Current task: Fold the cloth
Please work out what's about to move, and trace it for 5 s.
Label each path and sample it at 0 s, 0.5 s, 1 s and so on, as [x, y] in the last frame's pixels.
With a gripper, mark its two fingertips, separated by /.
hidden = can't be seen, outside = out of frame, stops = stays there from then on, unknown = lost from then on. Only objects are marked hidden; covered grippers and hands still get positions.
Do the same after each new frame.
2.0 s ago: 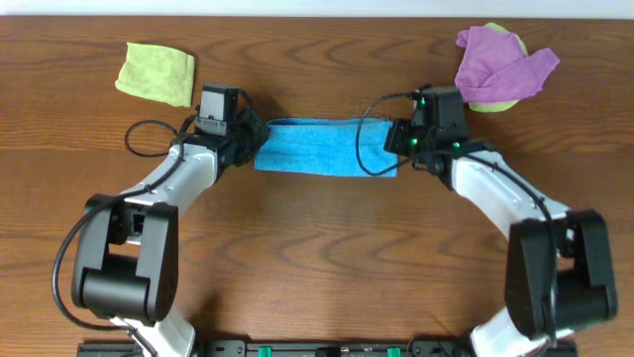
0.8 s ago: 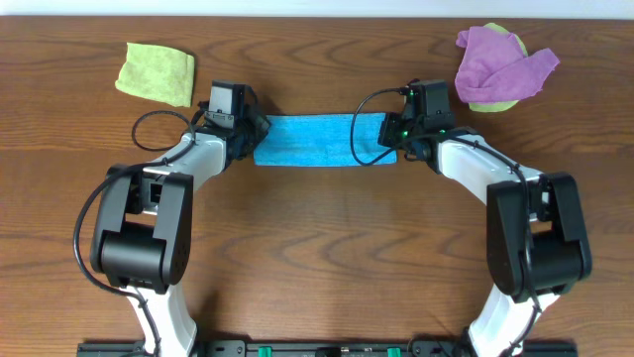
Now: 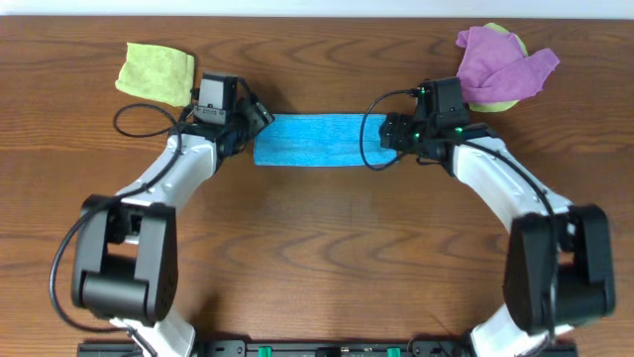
blue cloth: [326, 140] [326, 140] [326, 140] [326, 140] [326, 140] [325, 140] [323, 139] [312, 137] [299, 138] [295, 138] [293, 137]
robot's left gripper: [245, 128]/[268, 109] [267, 118]/[268, 117] [276, 129]/[276, 129] [275, 136]/[276, 135] [277, 137]/[277, 137] [277, 138]/[278, 137] [277, 138]/[278, 137] [277, 138]/[278, 137] [278, 138]/[278, 137] [279, 141]/[279, 140] [269, 133]/[269, 132]
robot's right gripper: [381, 130]/[413, 138] [374, 143]/[409, 157] [372, 142]/[407, 158] [371, 145]/[404, 161] [368, 143]/[399, 160] [367, 140]/[385, 150] [377, 145]/[377, 145] [359, 126]/[359, 126] [316, 134]/[316, 134] [316, 129]/[316, 129] [306, 119]/[306, 119]

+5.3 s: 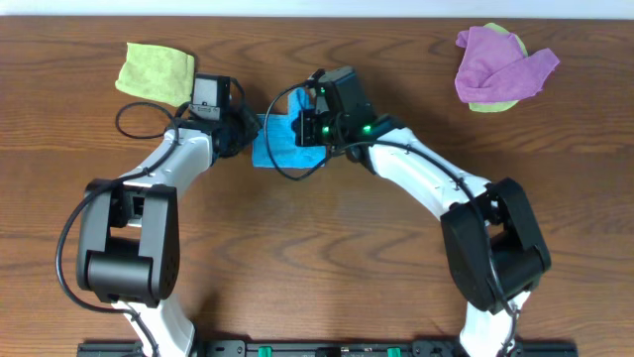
blue cloth: [291, 137] [286, 137] [281, 137] [278, 140] stops
robot's left gripper: [255, 127]/[255, 126] [242, 133]/[243, 133] [219, 127]/[220, 127] [199, 119]/[200, 118] [199, 119]/[199, 118] [191, 121]/[204, 110] [181, 137]/[212, 109] [195, 150]/[225, 120] [236, 164]/[267, 135] [244, 191]/[266, 158] [245, 183]/[261, 150]
robot's right gripper: [292, 127]/[292, 127] [284, 126]/[284, 126] [272, 123]/[272, 123] [263, 139]/[267, 139] [246, 145]/[272, 142] [241, 130]/[277, 125] [333, 137]/[371, 125] [412, 198]/[455, 188] [448, 223]/[500, 225] stops

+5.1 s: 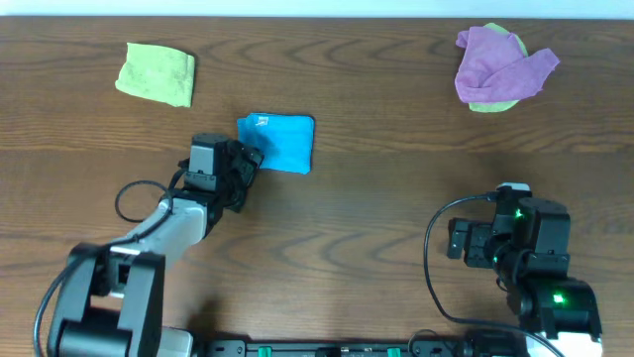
blue cloth: [276, 143] [276, 143] [277, 142] [277, 129] [242, 84] [192, 35] [176, 34] [162, 48] [167, 64] stops
robot's left gripper: [246, 183]/[261, 150] [252, 167]/[264, 136] [263, 155]/[267, 143] [268, 142]/[269, 141] [245, 71]/[246, 70] [180, 32]/[180, 32] [169, 30]/[170, 29] [152, 43]/[152, 42] [151, 67]/[152, 66] [116, 89]/[138, 58] [94, 79]/[122, 48]

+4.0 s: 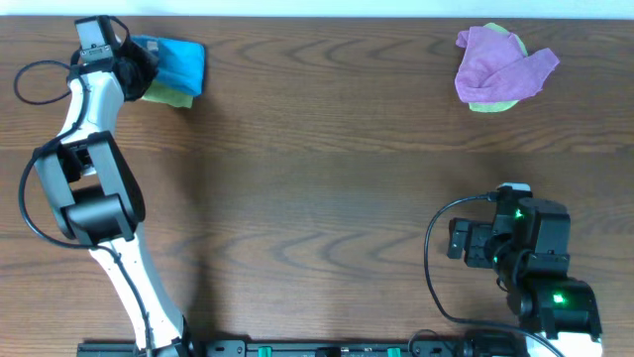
robot's left gripper: [151, 67]/[152, 66] [116, 89]/[138, 58] [94, 79]/[122, 48] [85, 68]/[118, 35] [135, 73]/[170, 43] [193, 90]/[238, 75] [204, 112]/[252, 103] [147, 206]/[194, 189] [142, 254]/[190, 241] [143, 260]/[192, 251] [151, 256]/[200, 252]

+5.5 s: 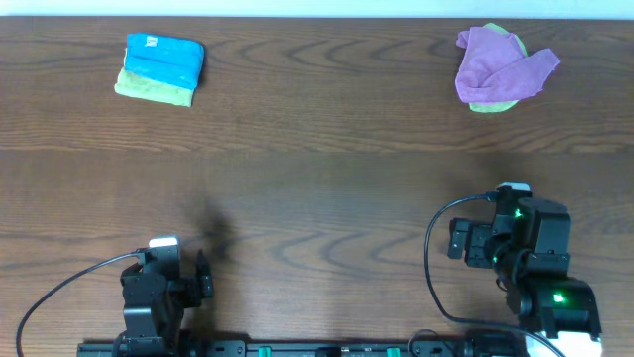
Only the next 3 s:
robot's right gripper: [451, 223]/[504, 227] [456, 223]/[510, 227] [442, 245]/[492, 244] stops

